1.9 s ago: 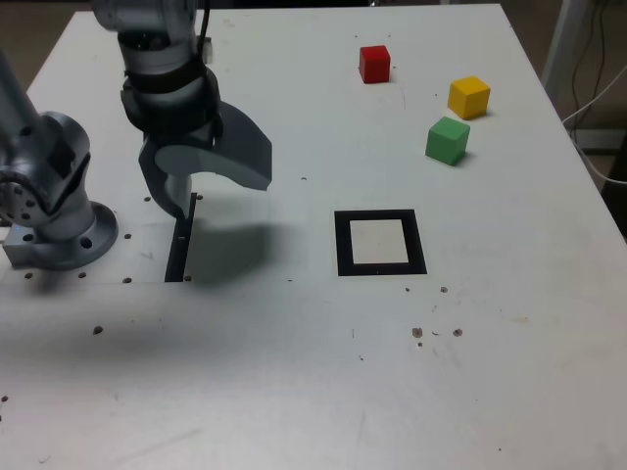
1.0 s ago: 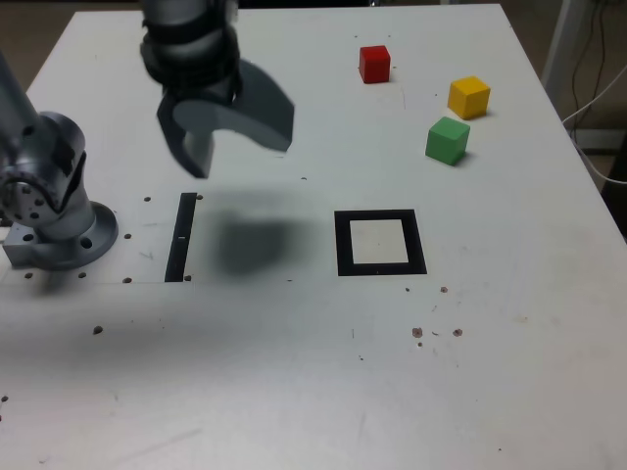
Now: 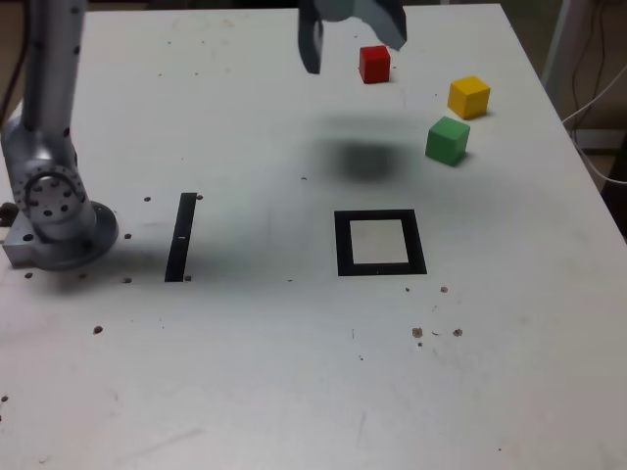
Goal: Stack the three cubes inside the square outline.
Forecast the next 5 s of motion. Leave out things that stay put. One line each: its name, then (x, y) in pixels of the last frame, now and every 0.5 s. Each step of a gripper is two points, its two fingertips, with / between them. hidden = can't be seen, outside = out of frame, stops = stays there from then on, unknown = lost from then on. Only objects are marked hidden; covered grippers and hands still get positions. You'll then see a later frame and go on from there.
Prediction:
red cube: (374, 65) (374, 65) (374, 65) (374, 65) (374, 65) (374, 65) (372, 64) (368, 62) (364, 59) (362, 48) (347, 114)
gripper: (401, 70)/(321, 62) (426, 36)/(352, 32) outside (419, 31)/(357, 26) (405, 59)/(347, 50) (404, 77)/(348, 68) (390, 75)/(346, 67) (380, 80)/(351, 75) (373, 71)/(357, 68) (372, 64)/(354, 60) (358, 133)/(336, 128)

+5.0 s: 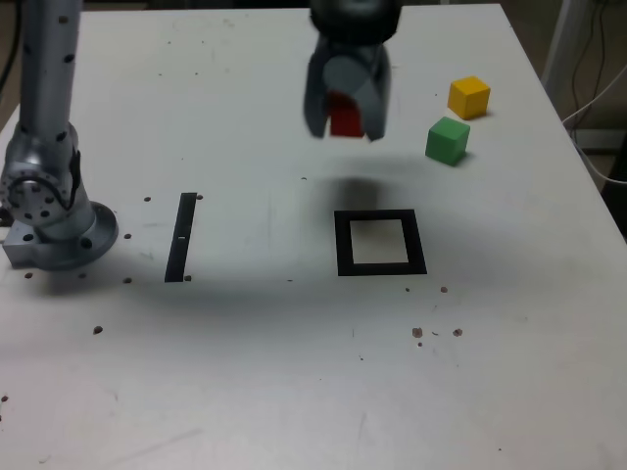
red cube: (347, 114) (359, 153) (366, 190) (370, 215) (370, 220) (373, 226) (379, 230) stops
gripper: (358, 133)/(336, 128) (369, 174)/(345, 169) (378, 216)/(354, 213) (377, 235)/(353, 230) (381, 243)/(352, 238) (405, 250)/(354, 241) (438, 256)/(357, 242) (438, 226)/(353, 215) (449, 127)/(364, 118) (476, 47)/(398, 42) (505, 68)/(432, 58)

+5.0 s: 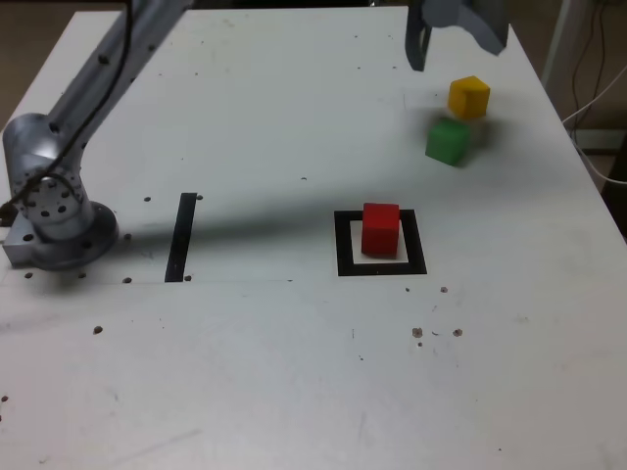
yellow cube: (469, 98) (469, 98) (469, 98) (468, 98) (466, 98) (467, 75) (460, 59) (402, 93) (338, 145) (370, 178) (377, 191)
gripper: (505, 68)/(432, 58) (504, 102)/(440, 88) (506, 109)/(448, 97) (495, 114)/(449, 104) (480, 107)/(453, 102) (495, 98)/(466, 93) (482, 61)/(450, 55) (461, 99)/(425, 94) (362, 163)/(329, 152) (395, 198)/(362, 186) (399, 209)/(366, 197)

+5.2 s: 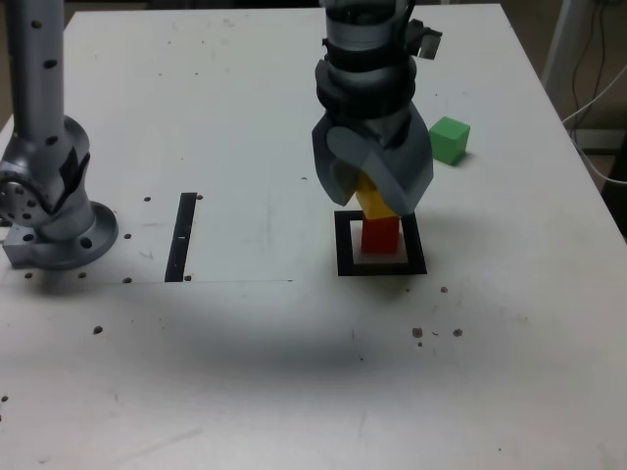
gripper: (398, 211)/(365, 199) (406, 222)/(363, 206) (423, 232)/(361, 208) (432, 236)/(351, 204) (426, 182)/(346, 147) (460, 152)/(385, 116) (476, 152)/(401, 133) (479, 148)/(406, 144) (492, 151)/(423, 145) (477, 157)/(427, 152) (475, 158)/(437, 154)

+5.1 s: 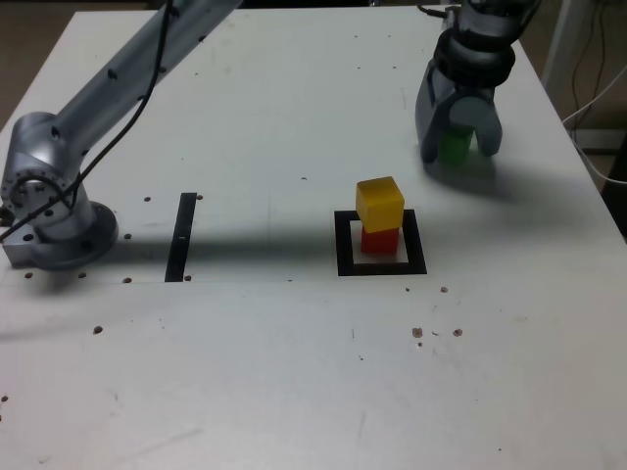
green cube: (453, 143) (440, 123) (415, 109) (371, 142) (363, 179) hidden hidden (342, 47) stops
gripper: (470, 156)/(439, 153) (474, 128)/(442, 123) (444, 130)/(407, 121) (386, 158)/(349, 150) (387, 176)/(348, 167) (430, 171)/(338, 147) (418, 107)/(331, 90) (415, 18)/(335, 10) (385, 8)/outside (376, 25)/(318, 15) (369, 52)/(319, 40)

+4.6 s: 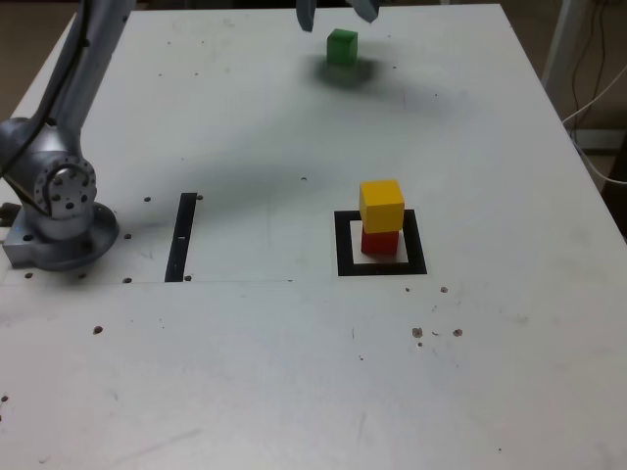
green cube: (342, 47) (342, 47) (342, 47) (341, 50) (360, 19) (370, 49) (377, 95) (371, 143) (372, 160) (377, 172) (375, 176)
gripper: (376, 27)/(318, 17) (367, 52)/(320, 41) (365, 58)/(331, 52) (350, 58)/(339, 57) (361, 36)/(351, 35) (368, 18)/(355, 17) (387, 99)/(371, 99) (380, 168)/(364, 167) (374, 177)/(357, 176) (391, 189)/(369, 188) (391, 193)/(362, 190)

